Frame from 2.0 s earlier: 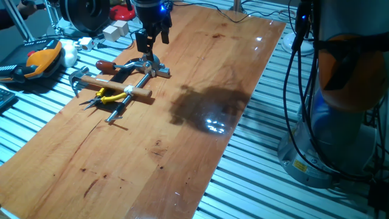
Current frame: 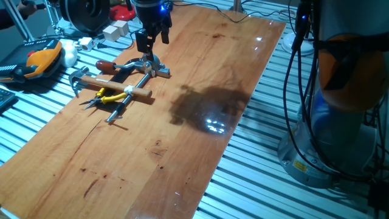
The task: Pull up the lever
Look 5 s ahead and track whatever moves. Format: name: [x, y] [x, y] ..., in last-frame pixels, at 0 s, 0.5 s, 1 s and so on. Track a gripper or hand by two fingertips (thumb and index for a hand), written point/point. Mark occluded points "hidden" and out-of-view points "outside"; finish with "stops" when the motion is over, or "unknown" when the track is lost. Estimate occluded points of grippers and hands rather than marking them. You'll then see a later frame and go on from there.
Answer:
gripper: [151, 59]/[165, 44] [151, 59]/[165, 44] [151, 59]/[165, 44] [154, 59]/[163, 47] [156, 57]/[160, 51] [158, 54]/[158, 54] [157, 54]/[157, 54] [156, 55]/[156, 55] [153, 53]/[153, 53] [151, 55]/[151, 55] [148, 53]/[148, 53]

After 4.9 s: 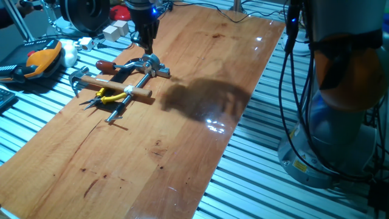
human hand: [33, 5]/[38, 7] [32, 5]/[37, 7] [30, 7]/[36, 9] [30, 8]/[35, 10] [30, 8]/[35, 10] [28, 5]/[34, 7] [28, 3]/[33, 5] [28, 3]/[33, 5] [27, 3]/[32, 4] stops
gripper: [149, 54]/[149, 54] [142, 51]/[142, 51] [138, 55]/[138, 55] [139, 59]/[139, 59] [139, 59]/[139, 59] [139, 59]/[139, 59] [139, 59]/[139, 59] [140, 59]/[140, 59] [134, 57]/[134, 57] [128, 53]/[128, 53] [125, 54]/[125, 54]

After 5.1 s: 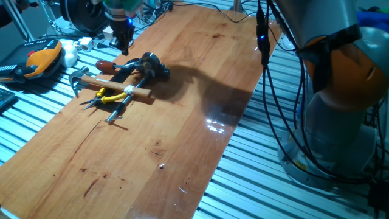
gripper: [124, 55]/[124, 55] [121, 57]/[121, 57] [120, 60]/[120, 60] [120, 62]/[120, 62] [119, 62]/[119, 62] [116, 60]/[116, 60] [116, 60]/[116, 60] [116, 60]/[116, 60] [115, 60]/[115, 60] [113, 59]/[113, 59] [111, 58]/[111, 58]

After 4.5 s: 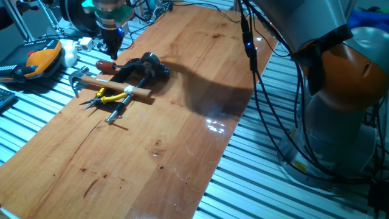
gripper: [113, 59]/[113, 59] [111, 58]/[111, 58] [108, 58]/[109, 57] [104, 62]/[110, 55] [103, 66]/[111, 56] [103, 69]/[111, 58] [104, 70]/[111, 60] stops

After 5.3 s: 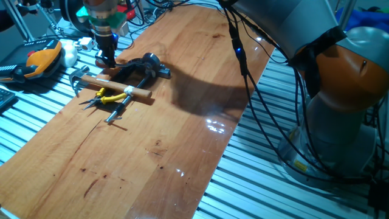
gripper: [106, 67]/[110, 62] [105, 64]/[109, 59] [105, 62]/[109, 57] [106, 57]/[107, 56] [105, 59]/[108, 55] [102, 64]/[110, 55] [101, 67]/[110, 56] [103, 67]/[110, 58] [104, 65]/[109, 59] [104, 62]/[109, 56] [104, 58]/[108, 53]

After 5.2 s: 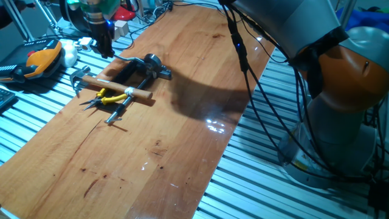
metal lever with red-brown wooden handle: [119, 57] [120, 56] [121, 54] [120, 49] [122, 49] [124, 48] stops
gripper: [103, 57]/[108, 52] [104, 55]/[109, 49] [106, 50]/[110, 45] [104, 44]/[108, 38] [107, 43]/[111, 37] [112, 42]/[115, 36] [113, 39]/[116, 34] stops

